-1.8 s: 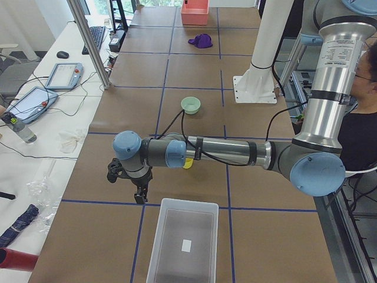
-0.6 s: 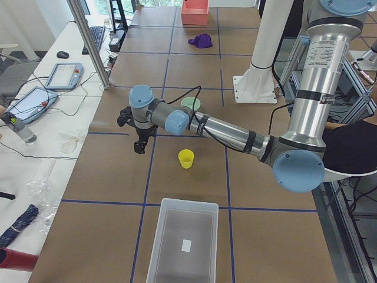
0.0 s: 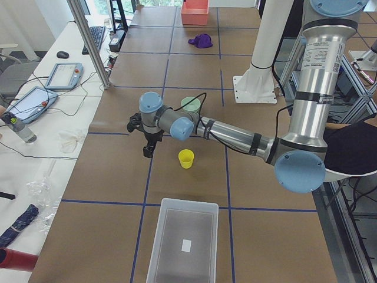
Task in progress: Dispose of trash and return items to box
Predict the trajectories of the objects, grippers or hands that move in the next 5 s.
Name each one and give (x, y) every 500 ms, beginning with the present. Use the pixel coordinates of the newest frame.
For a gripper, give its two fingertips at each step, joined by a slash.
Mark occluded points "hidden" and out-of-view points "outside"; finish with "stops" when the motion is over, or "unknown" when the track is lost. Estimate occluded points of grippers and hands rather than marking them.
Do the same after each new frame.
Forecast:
yellow cup: (186, 159) (186, 159) (186, 159) (186, 159) (186, 159) (186, 159) (187, 158) (188, 154) (180, 158) (174, 169) (168, 183)
robot's left gripper: (153, 161)/(161, 146) (167, 167)/(172, 152) (179, 170)/(185, 155) (181, 171)/(187, 156) (177, 171)/(182, 158) (178, 170)/(182, 160) (181, 167)/(183, 161) (185, 156)/(186, 156) (176, 159)/(176, 158) (165, 175)/(165, 174) (157, 194)/(157, 193)
robot's right gripper: (184, 3)/(184, 0) (184, 3)/(184, 0) (184, 4)/(184, 0) (184, 4)/(184, 1) (184, 4)/(184, 1) (184, 4)/(184, 1) (184, 4)/(184, 1) (184, 6)/(184, 3) (181, 14)/(182, 11) (185, 25)/(186, 21) (194, 34)/(193, 29)

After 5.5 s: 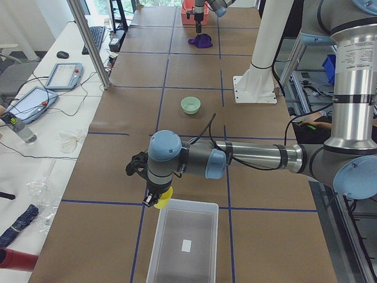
yellow cup: (163, 197) (164, 202) (165, 207) (170, 209) (176, 207) (183, 212) (188, 219) stops
purple cloth: (201, 41) (202, 40) (202, 39) (201, 35) (198, 27) (195, 19) (191, 11) (190, 9) (188, 6) (188, 5) (189, 3)
robot's left gripper: (155, 203)/(156, 202) (156, 207)/(157, 207) (158, 212)/(158, 211) (161, 214)/(161, 213) (173, 213)/(173, 213) (180, 221)/(181, 220) (184, 225)/(185, 225) (182, 227)/(185, 221) (171, 221)/(181, 203) (161, 199)/(173, 181) (160, 161)/(168, 144)
robot's right gripper: (199, 39)/(197, 35) (202, 41)/(201, 37) (202, 38)/(202, 38) (202, 30)/(202, 30) (199, 22)/(199, 21) (195, 13)/(195, 13) (192, 5)/(192, 5) (191, 0)/outside outside outside outside

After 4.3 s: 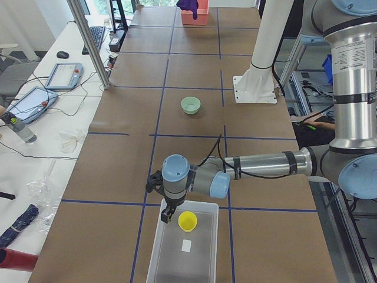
light green bowl: (190, 105) hidden hidden hidden hidden hidden (190, 105) (190, 105) (190, 105) (184, 110) (169, 122)
purple cloth: (188, 5) (189, 4) (190, 2) (191, 1) (194, 8) (196, 13) stops
robot's left gripper: (165, 213)/(177, 195) (158, 177)/(167, 160) (167, 147)/(173, 131) (178, 137)/(182, 121) (182, 128)/(184, 113) (185, 120)/(185, 106) (188, 115)/(188, 103) (191, 116)/(190, 106) (191, 114)/(191, 113) (189, 107)/(189, 106) (171, 108)/(171, 108)
robot's right gripper: outside outside outside outside outside outside (192, 2)/outside (191, 3)/outside stops

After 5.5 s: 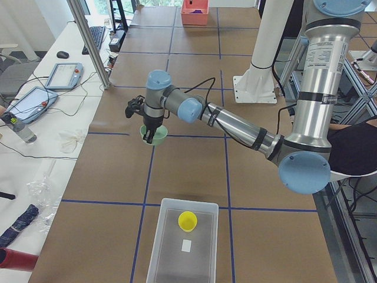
light green bowl: (154, 134) (150, 186) (161, 225) (174, 246) (178, 258) (182, 269) stops
robot's left gripper: (149, 143)/(150, 142) (140, 198)/(140, 198) (159, 241)/(159, 240) (178, 260)/(178, 259) (178, 270)/(178, 270) (179, 278)/(178, 264) (157, 261)/(157, 234) (137, 216)/(140, 193) (147, 201)/(151, 180) (152, 202)/(157, 181) (158, 199)/(162, 179)

